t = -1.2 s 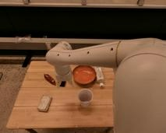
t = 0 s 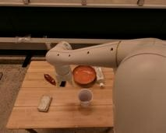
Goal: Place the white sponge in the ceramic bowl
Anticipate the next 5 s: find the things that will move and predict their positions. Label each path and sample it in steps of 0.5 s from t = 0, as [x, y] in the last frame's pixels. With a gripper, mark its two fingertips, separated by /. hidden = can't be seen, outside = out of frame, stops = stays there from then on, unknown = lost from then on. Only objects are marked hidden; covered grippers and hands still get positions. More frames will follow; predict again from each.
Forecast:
robot's right gripper: [58, 87]/[74, 85] [58, 87]/[74, 85] [58, 87]/[74, 85] [58, 87]/[74, 85] [54, 87]/[70, 86] [37, 93]/[54, 90] [31, 98]/[48, 95] [30, 104]/[46, 100] [32, 103]/[48, 100] [36, 102]/[52, 99] [37, 103]/[52, 101]

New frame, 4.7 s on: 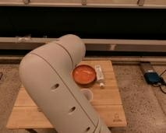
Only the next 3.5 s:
white sponge: [45, 104] [45, 104] [45, 100] [49, 90] [61, 77] hidden hidden hidden
robot's right gripper: [36, 102]/[52, 100] [39, 103]/[51, 102] [45, 100]/[47, 100] [48, 89]/[50, 89] [62, 76]/[63, 76] [71, 68]/[74, 69] [73, 66]/[84, 69] [76, 66]/[89, 70]

